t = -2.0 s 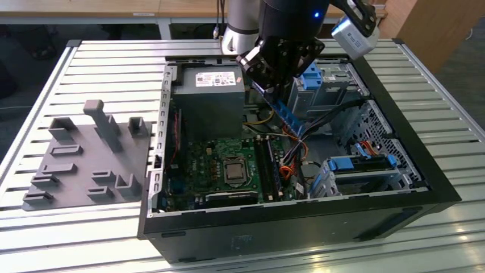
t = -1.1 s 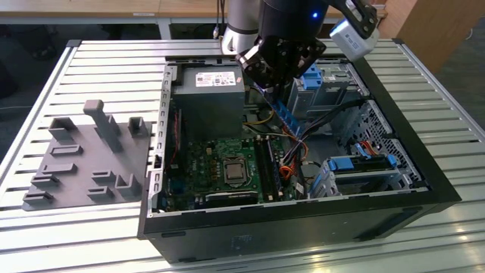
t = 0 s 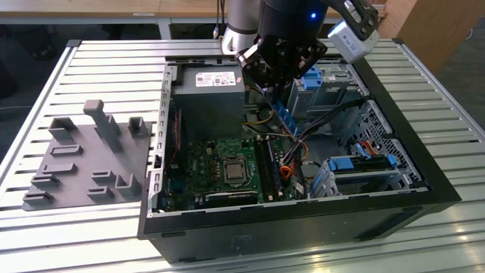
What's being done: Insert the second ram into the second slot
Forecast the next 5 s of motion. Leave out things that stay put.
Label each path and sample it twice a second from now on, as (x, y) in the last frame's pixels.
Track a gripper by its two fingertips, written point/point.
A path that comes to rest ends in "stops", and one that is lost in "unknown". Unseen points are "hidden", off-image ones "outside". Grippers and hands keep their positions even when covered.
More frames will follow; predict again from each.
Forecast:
blue RAM stick: (277, 108) (277, 108) (277, 109) (277, 110) (277, 111) (277, 113) (277, 114) (276, 117) (276, 120) stops
gripper: (276, 99)/(274, 100) (276, 99)/(274, 100) (276, 100)/(274, 101) (275, 101)/(273, 102) (275, 102)/(273, 102) (276, 102)/(274, 103) (276, 103)/(274, 104) (275, 106)/(273, 106) (275, 109)/(272, 109) stops

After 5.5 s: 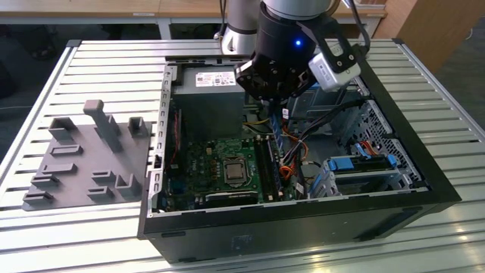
blue RAM stick: (275, 125) (275, 126) (274, 127) (274, 129) (274, 130) (274, 131) (274, 132) (274, 133) stops

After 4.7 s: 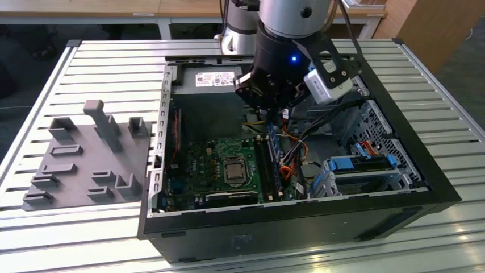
blue RAM stick: (273, 136) (272, 137) (272, 138) (271, 141) (269, 146) (267, 148) (265, 150) stops
gripper: (271, 121)/(269, 121) (271, 122)/(269, 122) (271, 123)/(269, 123) (270, 124)/(268, 124) (268, 130)/(266, 130) (263, 135)/(261, 135) stops

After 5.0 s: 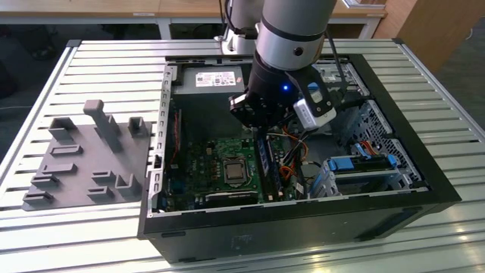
gripper: (262, 137)/(260, 137) (261, 137)/(259, 137) (261, 137)/(259, 137) (261, 138)/(259, 138) (261, 138)/(259, 138) (261, 138)/(259, 138) (261, 139)/(259, 139) (260, 142)/(258, 142) (262, 144)/(260, 144) (262, 148)/(260, 148) (263, 149)/(262, 149)

